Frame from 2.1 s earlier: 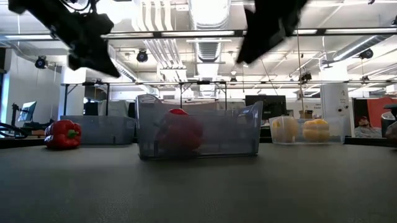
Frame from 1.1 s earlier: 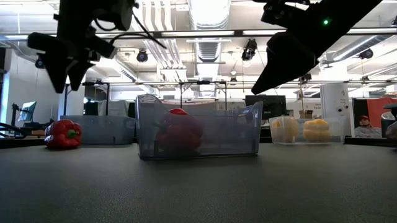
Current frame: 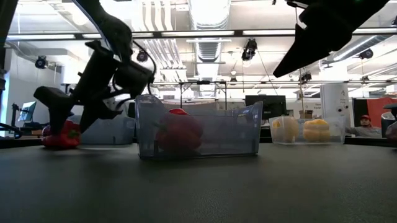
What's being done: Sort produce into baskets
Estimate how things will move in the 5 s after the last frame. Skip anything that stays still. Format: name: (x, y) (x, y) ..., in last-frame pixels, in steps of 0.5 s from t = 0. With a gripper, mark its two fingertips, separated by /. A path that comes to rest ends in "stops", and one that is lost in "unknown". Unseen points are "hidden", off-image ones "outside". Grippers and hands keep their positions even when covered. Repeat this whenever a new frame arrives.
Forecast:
red bell pepper: (61, 134) (112, 121) (162, 107) (212, 93) (216, 116) (221, 132) stops
left gripper: (55, 135)/(81, 133) (110, 123)/(129, 119) (165, 110)/(177, 106) (220, 98)/(226, 93) (215, 107)/(229, 106) (212, 95)/(232, 94) (200, 26)/(206, 24) (181, 11)/(183, 8) outside outside outside
right gripper: (277, 77)/(273, 74) (277, 75)/(273, 72) (277, 73)/(273, 70) (277, 71)/(273, 68) (279, 73)/(275, 70) (280, 74)/(277, 71) (291, 65)/(287, 61) outside outside outside outside

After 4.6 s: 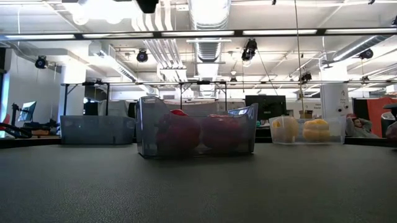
red bell pepper: (221, 133) (221, 133) (221, 133) (221, 133) (221, 133) (221, 133) (221, 133) (214, 133) (210, 133) stops
red bell pepper: hidden hidden hidden hidden (273, 76) (206, 100) (204, 117) (193, 120) stops
red bell pepper: (178, 132) (178, 132) (178, 132) (178, 132) (178, 132) (174, 132) (165, 132) (154, 131) stops
translucent plastic basket: (197, 130) (197, 130) (197, 130) (197, 130) (197, 130) (197, 130) (197, 130) (188, 131) stops
right gripper: outside outside outside outside (241, 77)/(300, 76) (188, 82)/(222, 84) (196, 54)/(218, 63) (195, 102)/(207, 101) (193, 56)/(206, 67) outside outside

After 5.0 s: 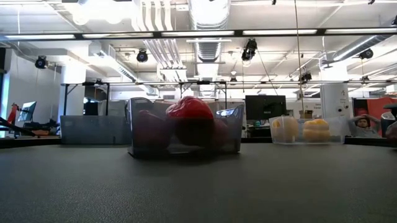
red bell pepper: (190, 120) (190, 120) (190, 120) (190, 120) (190, 120) (195, 120) (200, 120) stops
red bell pepper: hidden hidden hidden (62, 91) (164, 72) (163, 82) (162, 91) (161, 95) stops
left gripper: outside outside outside (43, 91)/(66, 84) (164, 75)/(155, 72) outside outside outside outside outside (67, 78)/(85, 75)
right gripper: outside outside outside (257, 27)/(253, 23) (291, 7)/(286, 3) (277, 9)/(272, 5) (263, 12)/(259, 7) (240, 16)/(236, 11) (236, 29)/(231, 25) (242, 38)/(238, 34) (272, 59)/(267, 54)

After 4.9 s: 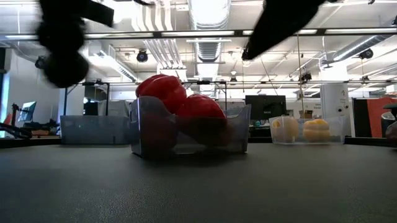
dark round fruit: (66, 68) (117, 89) (120, 115) (119, 126) (118, 133) stops
left gripper: (57, 74)/(74, 71) (109, 94)/(127, 94) (110, 118)/(130, 118) (105, 102)/(124, 100) (102, 92)/(120, 90) outside outside outside outside outside (3, 65)/(34, 53)
right gripper: (248, 60)/(244, 56) (366, 53)/(360, 46) outside outside outside outside (208, 6)/(205, 1) (211, 9)/(207, 4) stops

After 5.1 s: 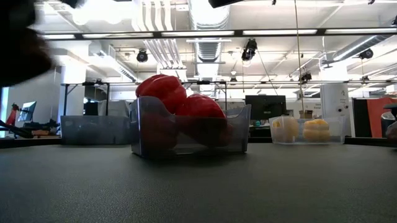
dark red fruit: (17, 57) (112, 75) (115, 112) (105, 131) stops
left gripper: (3, 65)/(34, 53) (104, 76)/(122, 73) (102, 110)/(128, 111) (110, 108)/(128, 107) (126, 41)/(134, 40) (138, 0)/(141, 0) (146, 0)/(148, 0) (156, 0)/(159, 0) (160, 0)/(162, 0) outside outside
right gripper: (213, 8)/(209, 2) (224, 35)/(218, 27) (246, 71)/(241, 65) (257, 75)/(251, 69) outside outside outside outside outside outside (220, 85)/(269, 81)

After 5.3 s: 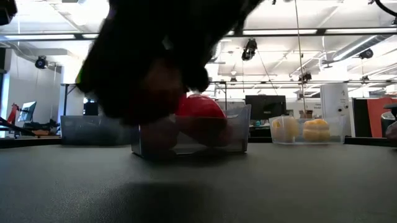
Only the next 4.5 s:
bumpy dark red fruit: (140, 87) (104, 121) (108, 122) (112, 122) (130, 121) (115, 57) (105, 61) (100, 112) (97, 131) (97, 132)
left gripper: outside outside (69, 90)/(73, 85) (84, 102)/(93, 87) (169, 129)/(150, 106) (150, 64)/(116, 58) (112, 66)/(109, 69) (97, 100)/(120, 103) (98, 83)/(129, 87) (136, 31)/(147, 30)
right gripper: (102, 107)/(152, 99) (37, 144)/(118, 127) (85, 104)/(146, 102) (150, 29)/(192, 51) (198, 3)/(225, 38) (227, 15)/(248, 50) (236, 29)/(255, 59) (240, 47)/(259, 68) (267, 49)/(278, 70) outside

